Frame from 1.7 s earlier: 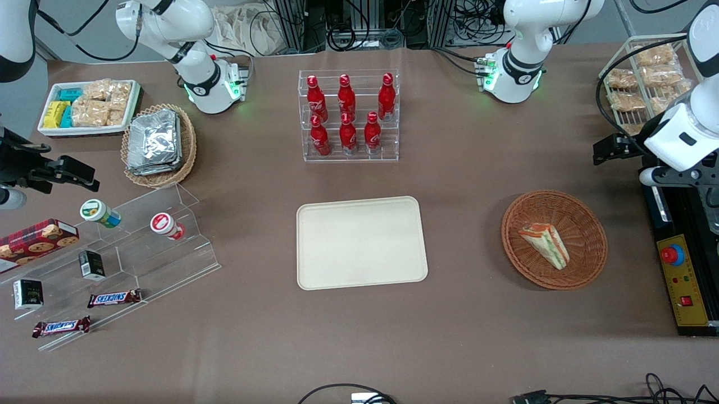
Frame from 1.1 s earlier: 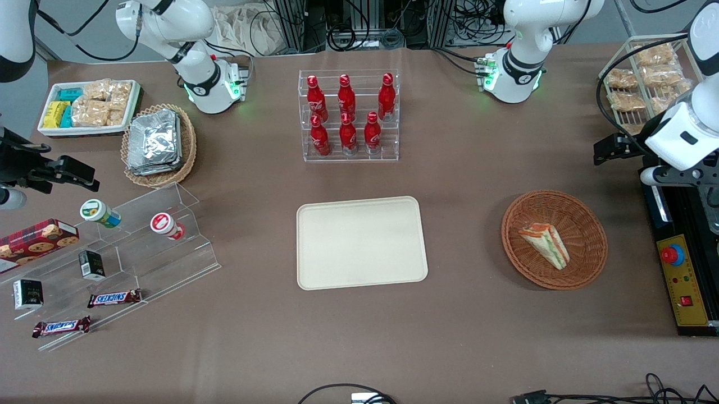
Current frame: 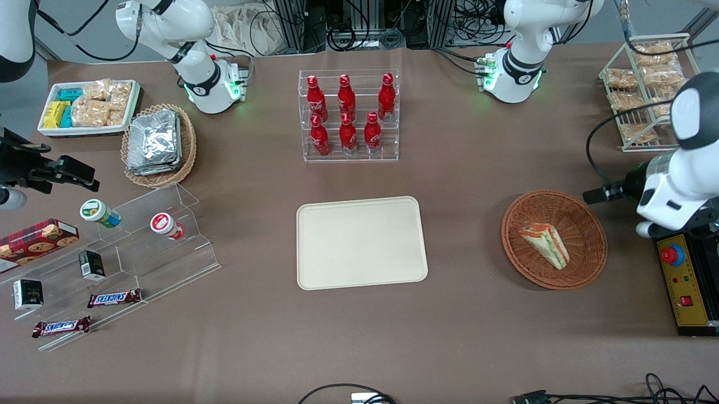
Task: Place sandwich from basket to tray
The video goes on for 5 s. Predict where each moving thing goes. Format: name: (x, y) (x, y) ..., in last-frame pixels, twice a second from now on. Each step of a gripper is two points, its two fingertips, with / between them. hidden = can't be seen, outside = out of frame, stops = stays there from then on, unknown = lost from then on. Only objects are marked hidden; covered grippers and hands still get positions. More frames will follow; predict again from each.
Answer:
triangular sandwich: (545, 244) (545, 244) (545, 244) (545, 244) (545, 244) (549, 242) (553, 240) (537, 234) (494, 224) (455, 221) hidden
gripper: (586, 198)/(623, 187) (567, 232)/(598, 219) (552, 248)/(581, 234) (543, 254)/(569, 238) (535, 254)/(559, 237) (533, 249)/(553, 235) (543, 246)/(550, 241) (542, 233)/(549, 230) (486, 225)/(495, 223) (441, 229)/(450, 228) (414, 232)/(422, 232)

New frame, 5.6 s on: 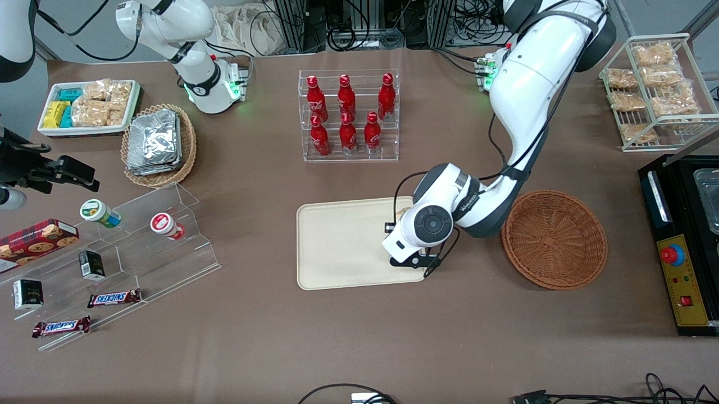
gripper: (401, 230)/(409, 230) (395, 232)/(405, 232) (388, 238)/(417, 238) (429, 251)/(463, 247) (547, 216)/(590, 215) (612, 179)/(661, 181) (594, 175)/(640, 177) (588, 166)/(636, 167) (582, 170)/(628, 172) stops

